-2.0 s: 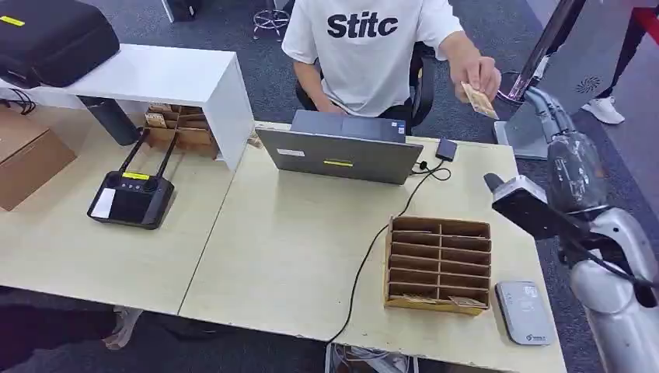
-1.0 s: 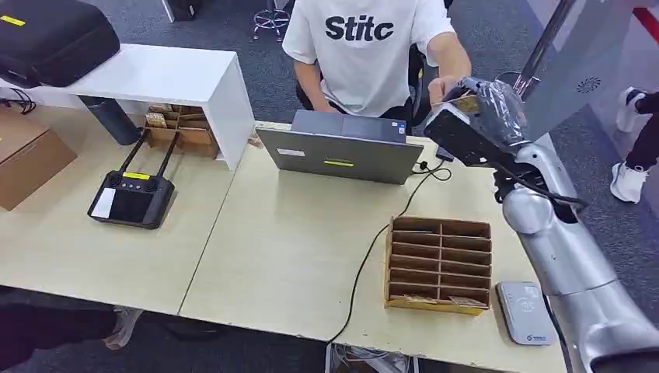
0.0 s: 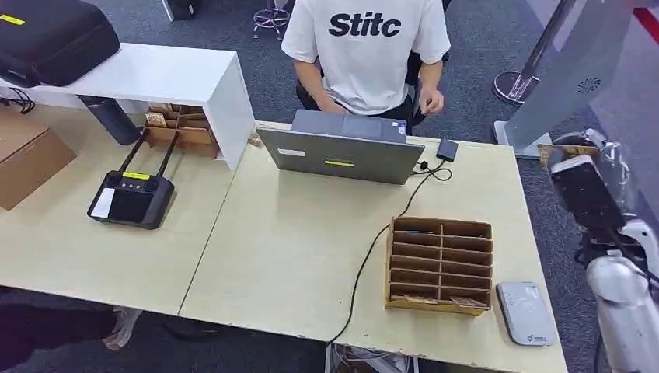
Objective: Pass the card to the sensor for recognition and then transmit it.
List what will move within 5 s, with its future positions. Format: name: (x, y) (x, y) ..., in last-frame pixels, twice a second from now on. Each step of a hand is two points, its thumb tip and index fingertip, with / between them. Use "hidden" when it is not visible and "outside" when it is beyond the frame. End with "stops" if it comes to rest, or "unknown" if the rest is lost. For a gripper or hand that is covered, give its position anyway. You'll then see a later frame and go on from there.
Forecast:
tan printed card: (565, 156) (593, 214) (595, 262) (567, 281) (546, 302) (538, 313) (538, 312) (554, 265) (511, 150) (460, 79) hidden
robot hand: (556, 154)/(558, 142) (583, 211)/(585, 201) (585, 258)/(586, 248) (558, 277)/(558, 268) (538, 298)/(542, 290) (531, 310)/(536, 300) (530, 309)/(536, 299) (544, 261)/(546, 252) (504, 148)/(502, 137) (449, 80)/(451, 67) (426, 79)/(433, 59)
human hand on the left: (346, 111)/(341, 120) (341, 112)/(336, 120) (337, 112)/(333, 121) (337, 112)/(333, 121) (337, 112)/(333, 121) (337, 112)/(333, 121) (338, 112)/(333, 121) (353, 109)/(352, 117) (375, 69)/(377, 75) (400, 62)/(407, 87) (422, 75)/(429, 96)
human hand on the right: (423, 110)/(430, 110) (413, 121)/(418, 124) (406, 127)/(410, 132) stops

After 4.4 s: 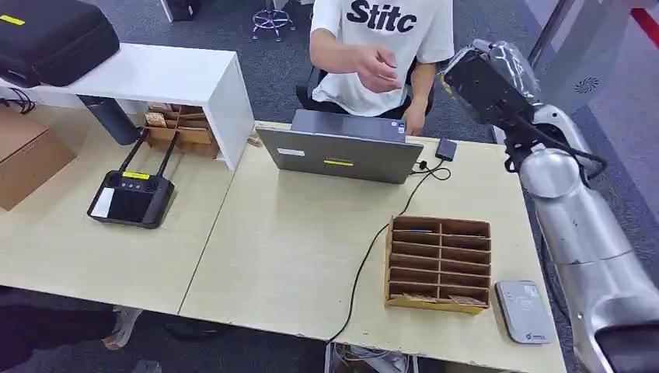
tan printed card: (460, 79) hidden hidden hidden (265, 99) (258, 126) (255, 137) stops
robot hand: (454, 80)/(455, 68) (428, 78)/(432, 62) (419, 83)/(435, 49) (414, 88)/(453, 26) (430, 121)/(491, 41) (478, 197)/(558, 115) (492, 240)/(571, 162) (470, 244)/(515, 174) (456, 245)/(483, 181) (453, 252)/(482, 193) (471, 252)/(487, 208)
human hand on the left: (393, 59)/(401, 86) (424, 74)/(431, 95) (415, 79)/(421, 99) (322, 79)/(328, 86) (264, 90)/(271, 92) (259, 121)/(266, 125) (255, 138)/(263, 142) (253, 143)/(262, 146) stops

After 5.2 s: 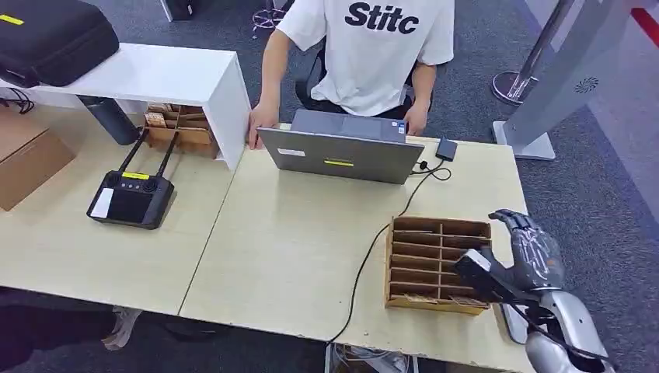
robot hand: (484, 250)/(491, 215) (478, 246)/(477, 237) (463, 262)/(483, 206) (461, 261)/(485, 205) (460, 256)/(486, 199) (459, 251)/(487, 193) (457, 246)/(488, 186) (453, 248)/(484, 192) (455, 245)/(485, 193) (471, 240)/(472, 221) (478, 230)/(475, 221)
human hand on the left: (252, 144)/(262, 146) (252, 144)/(262, 146) (252, 144)/(262, 146) (252, 144)/(262, 146) (253, 144)/(262, 146) (253, 144)/(262, 146) (253, 144)/(262, 146) (266, 124)/(272, 125) (306, 99)/(301, 106) (326, 108)/(319, 115) (335, 108)/(329, 116)
human hand on the right: (405, 128)/(410, 135) (405, 128)/(410, 135) (405, 128)/(410, 135) (405, 128)/(410, 135) (412, 121)/(418, 129) (420, 115)/(427, 124) (427, 108)/(436, 119) (415, 105)/(418, 110) (401, 119)/(407, 127) stops

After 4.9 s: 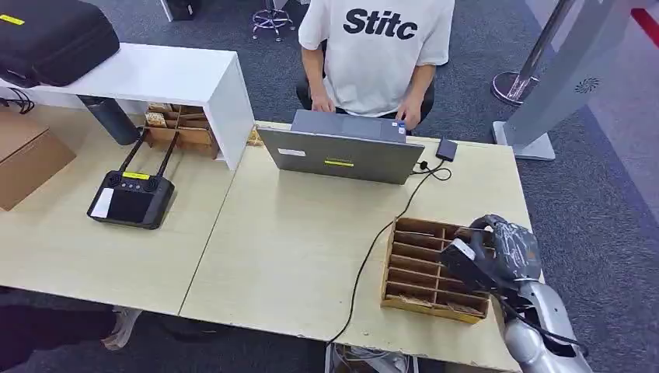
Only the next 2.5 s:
tan printed card: (475, 233) (480, 204) (492, 179) hidden hidden (329, 101)
robot hand: (477, 235)/(473, 226) (490, 204)/(487, 193) (506, 179)/(502, 168) (477, 128)/(473, 118) (446, 100)/(449, 81) (420, 102)/(439, 63)
human hand on the left: (333, 109)/(326, 116) (367, 111)/(362, 124) (452, 136)/(443, 170) (456, 113)/(455, 135) (420, 96)/(422, 110) (352, 93)/(350, 113)

